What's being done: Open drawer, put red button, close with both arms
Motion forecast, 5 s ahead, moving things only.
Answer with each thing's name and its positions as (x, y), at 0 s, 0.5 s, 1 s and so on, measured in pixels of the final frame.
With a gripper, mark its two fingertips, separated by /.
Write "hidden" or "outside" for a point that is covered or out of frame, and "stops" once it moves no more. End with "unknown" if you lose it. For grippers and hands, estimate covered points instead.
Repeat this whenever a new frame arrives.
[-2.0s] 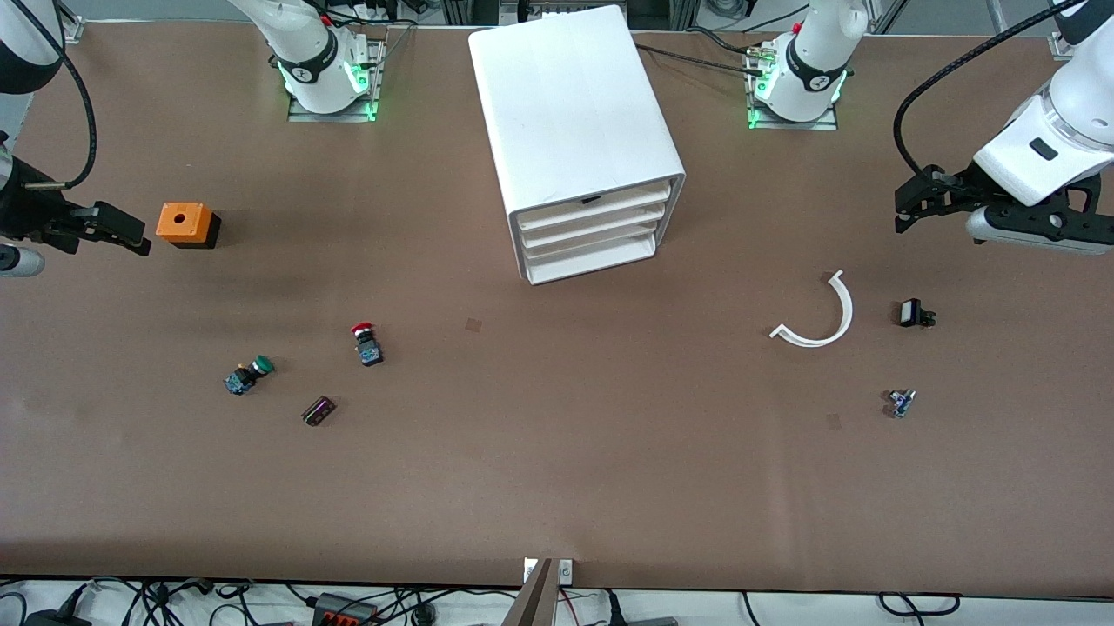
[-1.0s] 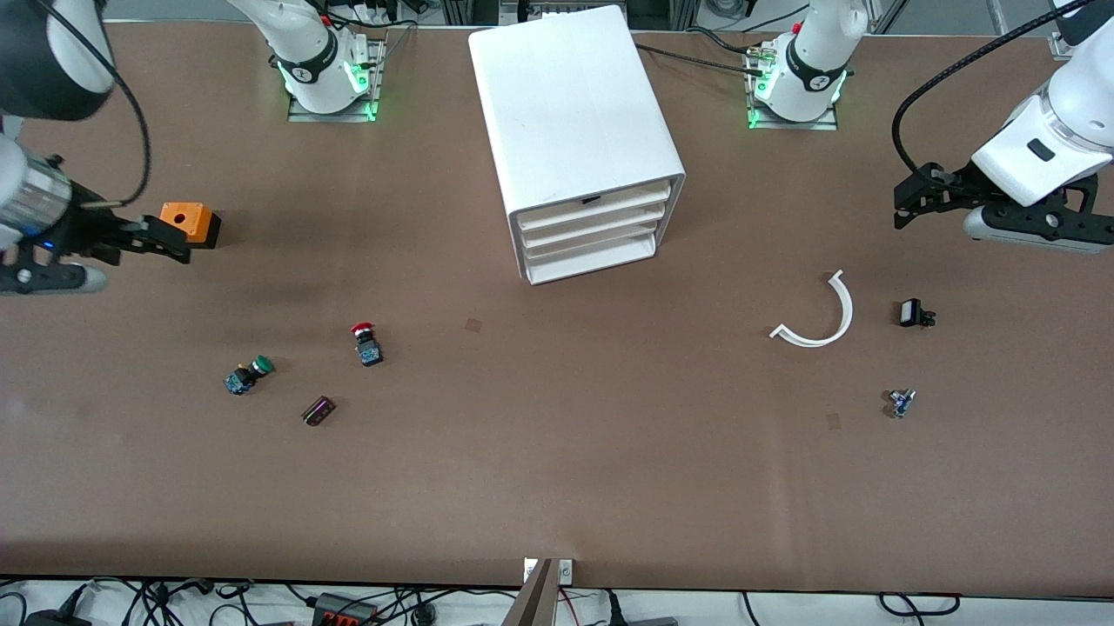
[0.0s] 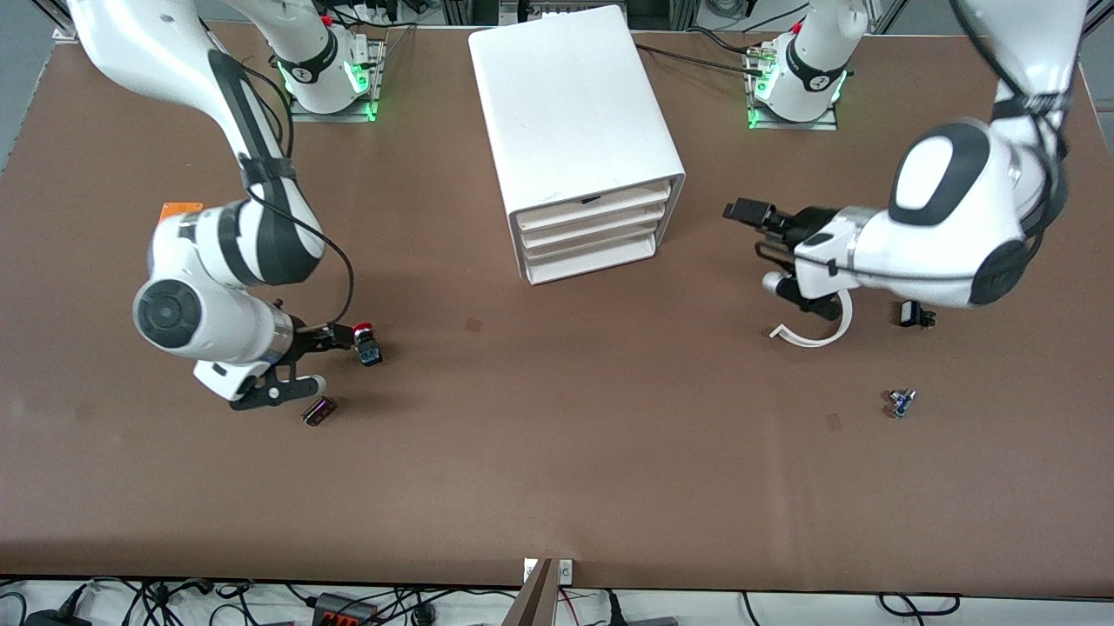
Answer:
red push button: (367, 344) (367, 344) (367, 344) (367, 345) (372, 352) (417, 352) (491, 320) hidden hidden hidden hidden
white drawer: (581, 172) (581, 172) (581, 172) (582, 173) (586, 187) (597, 227) (601, 243) stops
robot's left gripper: (725, 212)/(763, 233) (673, 242)/(688, 269) (631, 222)/(635, 242) (617, 214)/(620, 225) (619, 227)/(620, 232) (634, 279)/(635, 284) (663, 294)/(669, 318) (710, 292)/(735, 316) (767, 301)/(815, 331) (802, 323)/(857, 352) (796, 327)/(852, 352)
robot's right gripper: (294, 354)/(345, 344) (333, 360)/(377, 345) (345, 354)/(387, 336) (350, 351)/(378, 339) (352, 370)/(371, 362) (398, 394)/(420, 381) (499, 343)/(521, 330) (566, 291)/(588, 279) (589, 271)/(609, 260) (594, 271)/(614, 260) (589, 277)/(623, 260)

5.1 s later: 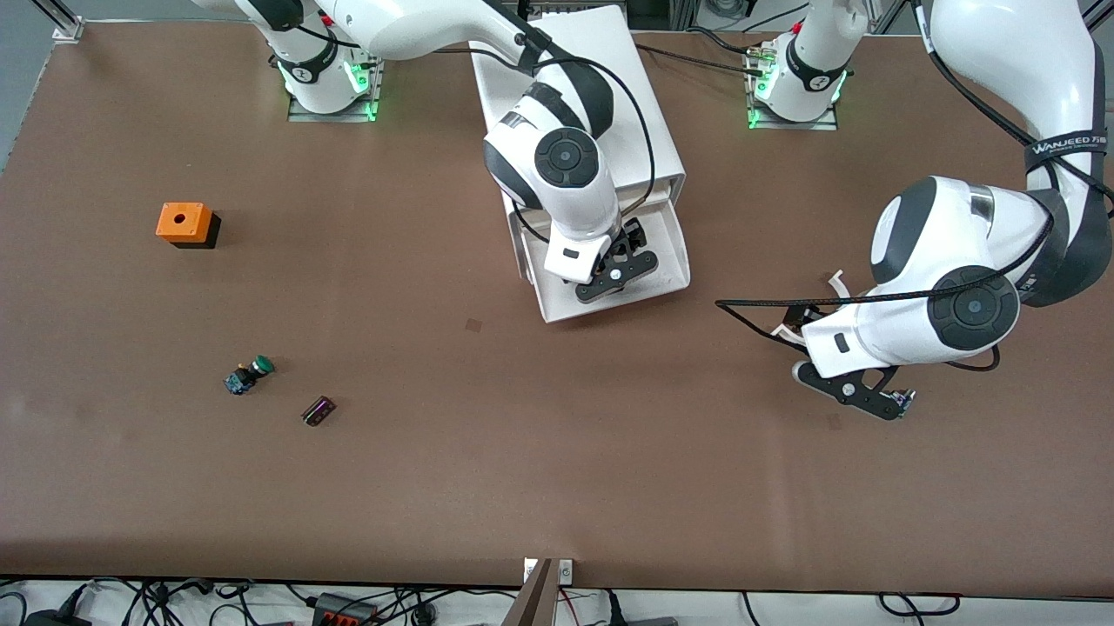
white drawer: (601, 243) (601, 243) (601, 243) (599, 239) (592, 213) (586, 188) (581, 172) stops
robot's left gripper: (796, 327)/(852, 352) (764, 332)/(822, 338) (669, 350)/(722, 349) (607, 332)/(656, 329) (601, 294)/(650, 290) (592, 261)/(639, 255) (588, 241)/(635, 233) (599, 261)/(646, 251) (691, 318)/(747, 310) (827, 282)/(896, 286) (927, 257)/(996, 267)
robot's right gripper: (585, 278)/(627, 258) (523, 300)/(579, 285) (383, 337)/(444, 333) (303, 361)/(364, 356) (198, 361)/(263, 364) (84, 323)/(151, 328) (67, 279)/(136, 282) (88, 249)/(154, 251) (92, 255)/(158, 256) stops

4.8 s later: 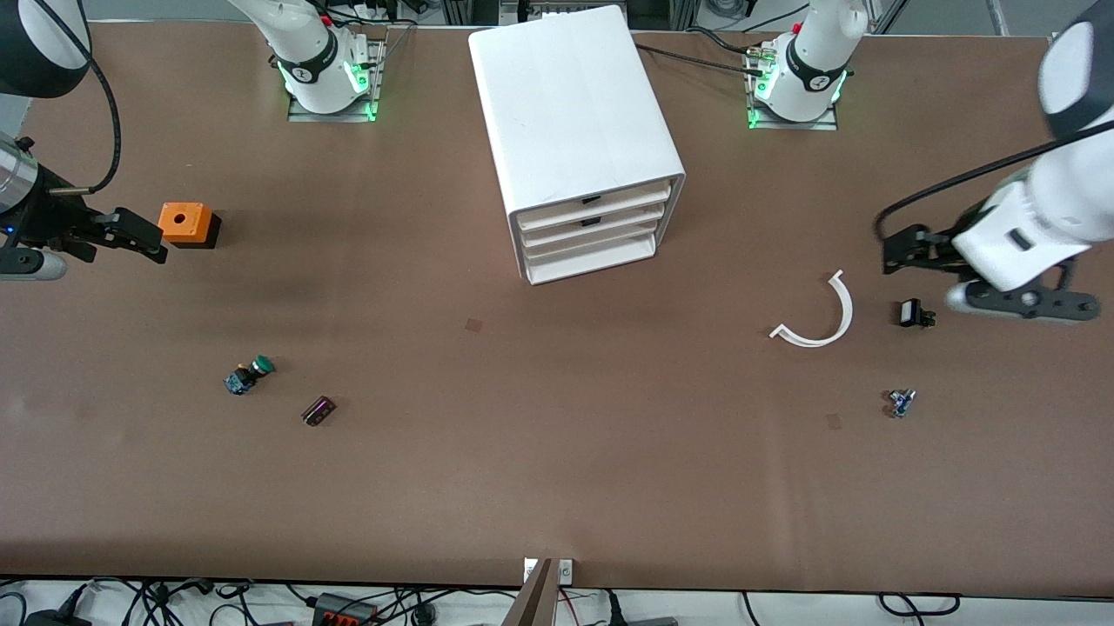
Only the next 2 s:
robot's left gripper: (884, 268)/(953, 276) (937, 241)/(1007, 250) stops

